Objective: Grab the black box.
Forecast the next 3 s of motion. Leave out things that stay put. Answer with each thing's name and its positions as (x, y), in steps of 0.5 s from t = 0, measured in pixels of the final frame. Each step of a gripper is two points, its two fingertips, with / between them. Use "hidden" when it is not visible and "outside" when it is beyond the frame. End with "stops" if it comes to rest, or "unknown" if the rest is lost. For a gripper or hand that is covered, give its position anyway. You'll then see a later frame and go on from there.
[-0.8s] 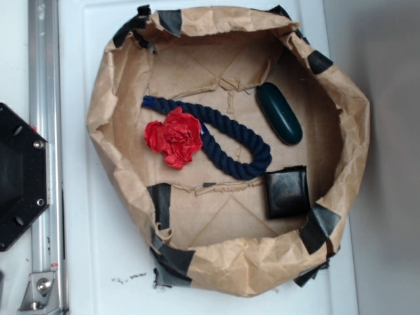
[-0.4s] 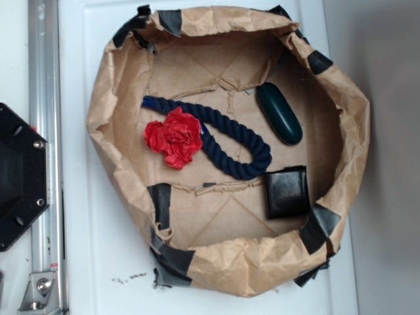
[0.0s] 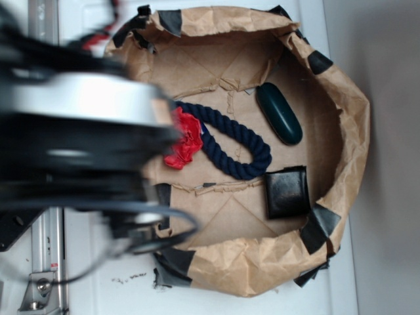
black robot gripper: (148, 108)/(148, 161) (200, 108)/(200, 158) (252, 108)/(252, 155) (278, 127)/(277, 172) (288, 157)/(285, 201) (286, 166)/(283, 211) (276, 161)/(272, 207)

